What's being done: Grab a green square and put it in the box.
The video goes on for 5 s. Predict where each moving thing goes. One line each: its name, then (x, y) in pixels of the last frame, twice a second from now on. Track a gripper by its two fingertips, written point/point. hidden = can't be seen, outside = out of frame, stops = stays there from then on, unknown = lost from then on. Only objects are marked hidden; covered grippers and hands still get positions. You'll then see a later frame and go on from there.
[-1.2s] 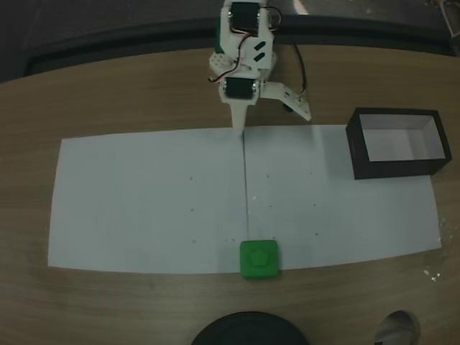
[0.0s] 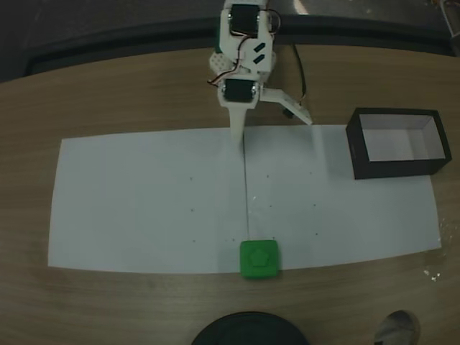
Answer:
green cube: (259, 259) (259, 259) (259, 259) (259, 259) (259, 258) (273, 248) (339, 206) (364, 170) (390, 134) (416, 98) (407, 117)
white robot gripper: (236, 147)/(236, 142) (245, 153)/(245, 148) (258, 197)/(257, 187) (270, 249)/(267, 229) (268, 281)/(264, 244) (278, 265)/(271, 236) (354, 215)/(326, 186) (380, 174)/(352, 155) (405, 133)/(377, 125) (431, 92)/(402, 94) (431, 106)/(400, 105)

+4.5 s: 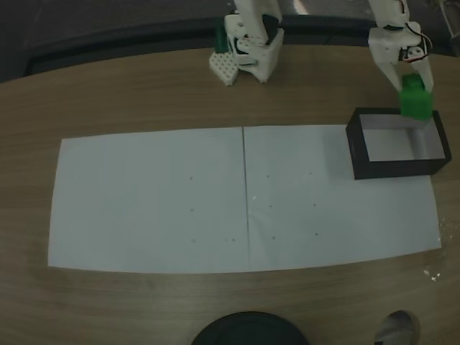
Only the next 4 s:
green cube: (416, 98) (407, 117) (398, 136) (398, 141) stops
white robot gripper: (431, 92)/(402, 94) (431, 106)/(400, 105) (431, 121)/(397, 115) outside outside outside (231, 129)/(231, 125) (243, 136)/(243, 131) (248, 136)/(248, 132)

